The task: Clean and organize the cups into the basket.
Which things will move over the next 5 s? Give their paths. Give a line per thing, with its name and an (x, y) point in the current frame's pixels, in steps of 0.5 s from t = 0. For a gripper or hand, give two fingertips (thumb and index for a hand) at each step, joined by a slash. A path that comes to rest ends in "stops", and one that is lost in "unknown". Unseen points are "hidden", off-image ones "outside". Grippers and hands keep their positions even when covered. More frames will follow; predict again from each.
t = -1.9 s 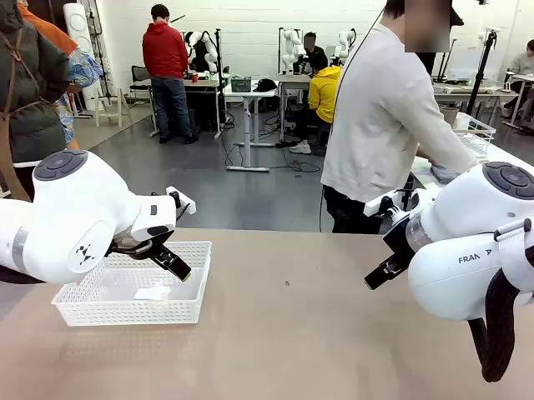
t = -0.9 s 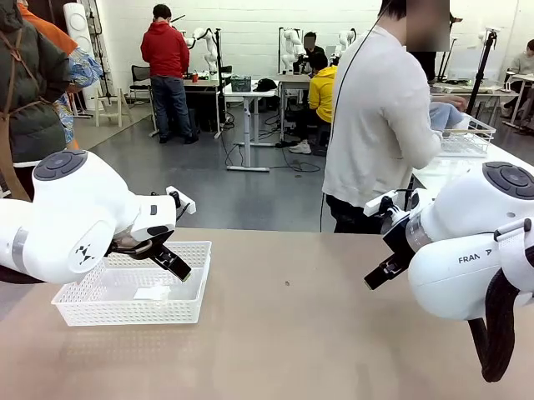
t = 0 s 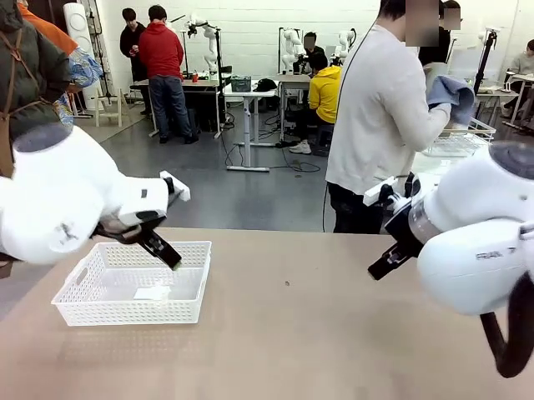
green cup: (434, 80) hidden hidden (432, 118) (438, 113) (436, 105) (440, 112) (454, 98) (465, 105) (464, 113) (445, 163)
blue towel: (451, 101) (456, 104) (452, 119) (461, 128) (460, 128) (458, 129) (457, 135) (479, 114) (473, 113) (474, 163) (475, 177)
hand on the left: (444, 100)/(451, 93) outside outside (457, 128)/(466, 125) (458, 114)/(466, 114) (451, 113)/(459, 109) (451, 118)/(459, 116) (461, 113)/(475, 113) (456, 110)/(471, 111) (470, 162)/(484, 164) (444, 200)/(454, 211)
hand on the right: (426, 72)/(433, 68) outside (453, 106)/(464, 99) (439, 112)/(448, 105) (446, 107)/(463, 103) outside (431, 107)/(441, 107) outside outside (458, 109)/(457, 126) (454, 127)/(460, 137)
robot's left gripper: (178, 269)/(152, 248) (135, 230)/(109, 201) (130, 226)/(103, 196) (135, 207)/(114, 197) (81, 164)/(89, 193) (45, 165)/(47, 211) (4, 147)/(5, 195) outside stops
robot's right gripper: (398, 255)/(370, 275) (443, 206)/(407, 239) (453, 199)/(413, 233) (450, 207)/(415, 220) (474, 207)/(475, 184) (532, 214)/outside outside outside outside stops

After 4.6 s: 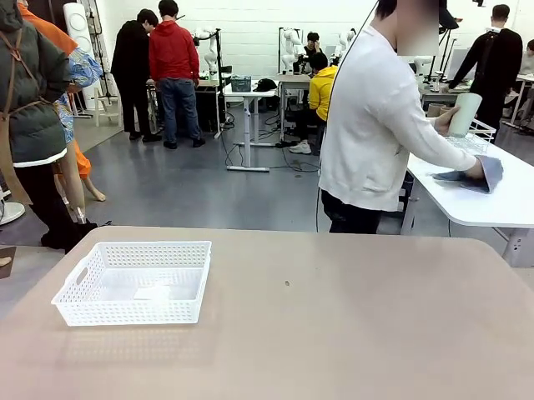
green cup: (464, 115) (440, 175) (417, 235) (410, 259) (408, 274) (406, 287) stops
brown cup: (446, 123) (446, 123) (446, 123) (446, 123) (446, 123) (446, 123) (446, 123) hidden (446, 121) (448, 110) (453, 93)
blue towel: (476, 175) (475, 178) (475, 181) (475, 182) (475, 182) (475, 182) (469, 150) (453, 115) (449, 133) (457, 126) (463, 115)
hand on the left: (474, 175)/(487, 177) (437, 206)/(446, 219) (400, 236)/(404, 262) (415, 226)/(421, 244) (443, 206)/(453, 211) (466, 187)/(479, 183) (474, 151)/(486, 147) (469, 118)/(482, 114) (448, 132)/(459, 129) (453, 124)/(463, 120) (458, 112)/(468, 109)
hand on the right: (458, 109)/(457, 126) (453, 132)/(461, 140) (448, 154)/(465, 155) outside outside outside (449, 124)/(461, 120) (456, 94)/(470, 85) (442, 116)/(453, 109) (443, 107)/(451, 96) (454, 92)/(461, 69)
robot's left gripper: outside outside outside outside outside outside (5, 159)/outside (35, 199)/outside (62, 239)/(15, 236) (92, 256)/(49, 258) (100, 266)/(59, 269)

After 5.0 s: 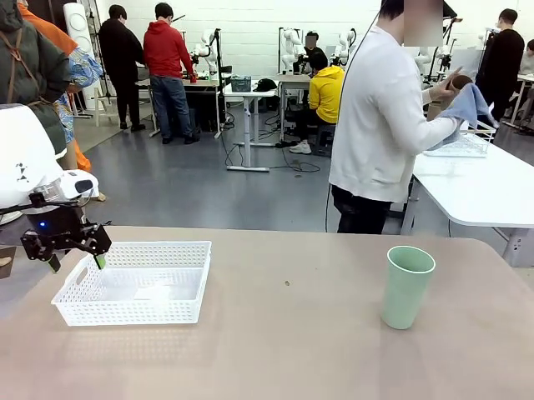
brown cup: (453, 93) hidden hidden hidden hidden hidden hidden hidden hidden (440, 107) (446, 108)
blue towel: (463, 115) (454, 125) (445, 134) (437, 141) (439, 140) (439, 143) (442, 138) (443, 138) (443, 139) (454, 132) (459, 128)
hand on the left: (458, 112)/(468, 109) outside outside outside outside outside outside (443, 116)/(450, 116) (443, 117)/(450, 116) (451, 111)/(463, 111) (455, 114)/(468, 115)
hand on the right: (454, 92)/(461, 69) (445, 100)/(453, 86) (436, 109)/(445, 102) (429, 116)/(439, 115) (430, 115)/(442, 112) (431, 115)/(444, 112) (431, 107)/(443, 105) (431, 107)/(444, 104) (432, 107)/(445, 104) outside (444, 110)/(460, 99)
robot's left gripper: (100, 266)/(59, 269) (102, 266)/(60, 269) (102, 267)/(60, 269) (102, 266)/(60, 269) (98, 267)/(57, 270) (98, 275)/(58, 278) (100, 281)/(60, 283) (100, 281)/(60, 283) (100, 281)/(59, 283) (92, 281)/(52, 282) (93, 284)/(53, 284)
robot's right gripper: outside (519, 291)/(532, 303) (497, 284)/(514, 296) (494, 287)/(511, 299) (476, 299)/(492, 312) (456, 301)/(474, 318) (428, 291)/(440, 311) (422, 287)/(433, 307) (422, 287)/(433, 307) (413, 285)/(426, 310) (399, 286)/(413, 314)

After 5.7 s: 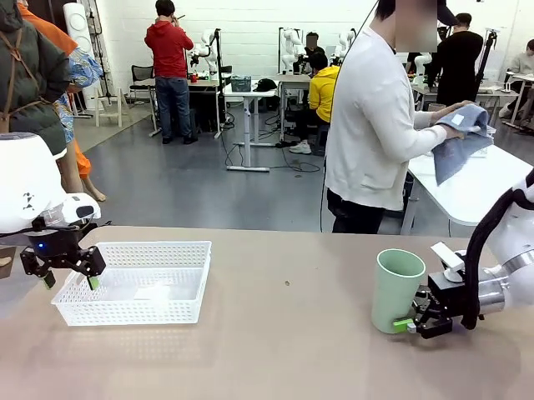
green cup: (396, 291) (396, 290) (395, 290) (395, 289) (395, 289) (400, 265) (422, 188) (439, 150) (444, 143) (437, 149) (410, 170)
white plastic basket: (136, 284) (136, 284) (136, 284) (136, 284) (134, 284) (150, 284) (201, 289) (237, 292) (269, 294) (284, 295) (285, 295)
blue towel: (461, 139) (457, 136) (460, 139) (462, 143) (460, 146) (458, 141) (463, 135) (468, 134) (468, 137) (467, 134) (467, 123)
hand on the right: (451, 111)/(471, 102) (456, 111)/(474, 104) (453, 114)/(471, 107) (450, 118)/(467, 111) (449, 123)/(464, 117) (446, 118)/(464, 109) (450, 118)/(467, 111) outside outside outside outside
robot's left gripper: (92, 287)/(52, 286) (92, 287)/(52, 286) (77, 293)/(70, 293) (81, 294)/(66, 294) (74, 294)/(72, 294) (88, 296)/(85, 296) (142, 300)/(140, 300) (176, 299)/(174, 299) (210, 300)/(208, 300) (222, 298)/(219, 298) (222, 299)/(219, 298)
robot's right gripper: (375, 297)/(389, 325) (370, 297)/(384, 325) (369, 306)/(374, 316) (370, 310)/(371, 313) (369, 305)/(375, 318) (372, 281)/(381, 300) (391, 201)/(396, 218) (407, 167)/(407, 182) (407, 168)/(407, 183) (406, 168)/(407, 183) (378, 194)/(378, 214)

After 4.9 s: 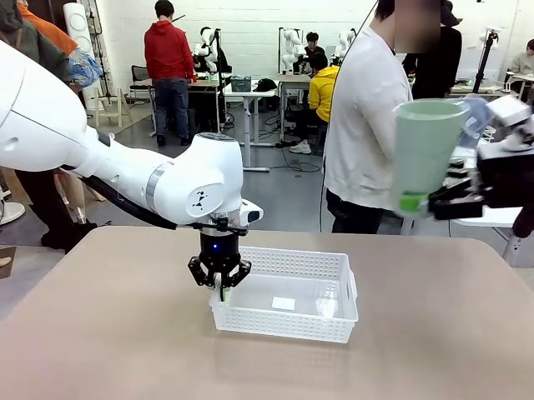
green cup: (424, 157) (354, 218) (299, 266) (305, 264) (309, 274) (311, 291) (310, 299) (310, 298) stops
blue towel: (468, 123) (462, 126) (457, 130) (453, 137) (445, 142) (441, 142) (442, 140) (450, 130) (457, 121) (459, 126) (456, 128)
hand on the right: outside outside (446, 114)/(460, 116) outside (438, 118)/(449, 119) (434, 118)/(448, 117) outside outside outside outside outside
robot's right gripper: (395, 179)/(396, 197) (304, 258)/(300, 287) (320, 279)/(316, 305) (328, 276)/(323, 301) (327, 276)/(325, 300) (329, 293)/(330, 317) (334, 297)/(336, 326) (318, 261)/(318, 289) (383, 177)/(389, 201) (502, 172)/(528, 193) outside

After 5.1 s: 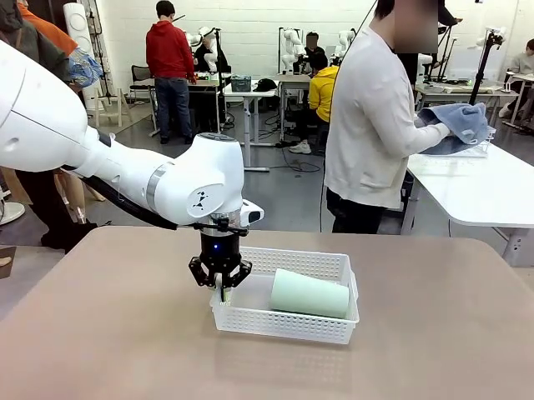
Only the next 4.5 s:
brown cup: hidden (466, 115) (467, 128) (450, 193) (440, 268) (441, 294) stops
blue towel: (455, 128) (464, 156) (478, 179) (476, 181) (476, 181) (476, 181) (476, 181) (472, 171) (467, 154) (461, 138)
hand on the left: (444, 126)/(454, 131) (461, 155)/(471, 153) (471, 158)/(482, 156) (439, 196)/(450, 205) (420, 264)/(425, 285) (426, 260)/(423, 283) (463, 204)/(470, 209) (478, 170)/(493, 164) (467, 156)/(480, 150) (456, 142)/(467, 136)
hand on the right: outside (456, 110)/(461, 115) (459, 120)/(458, 132) (448, 150)/(459, 152) (441, 163)/(459, 163) (441, 164)/(459, 165) outside outside outside outside
robot's right gripper: outside outside outside outside outside outside outside (520, 267)/outside (503, 289)/(527, 309) (479, 290)/(501, 314)

